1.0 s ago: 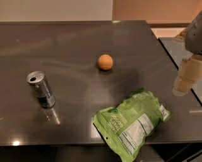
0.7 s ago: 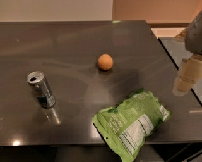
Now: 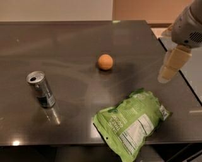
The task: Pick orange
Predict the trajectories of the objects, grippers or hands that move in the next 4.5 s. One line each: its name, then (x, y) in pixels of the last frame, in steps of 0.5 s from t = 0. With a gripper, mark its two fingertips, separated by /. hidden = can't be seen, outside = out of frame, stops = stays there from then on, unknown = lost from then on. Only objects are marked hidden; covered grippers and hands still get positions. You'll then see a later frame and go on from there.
orange: (105, 62) (105, 62) (105, 62) (105, 62) (105, 62) (105, 62) (105, 62) (106, 61) (107, 59) (108, 55)
robot gripper: (162, 80)/(163, 35) (146, 74)/(149, 34) (129, 67)/(134, 33) (119, 68)/(125, 36) (111, 70)/(118, 41) (108, 71)/(113, 47) (106, 68)/(108, 55) (107, 67)/(108, 54) (108, 66)/(110, 52) (110, 62)/(110, 47)

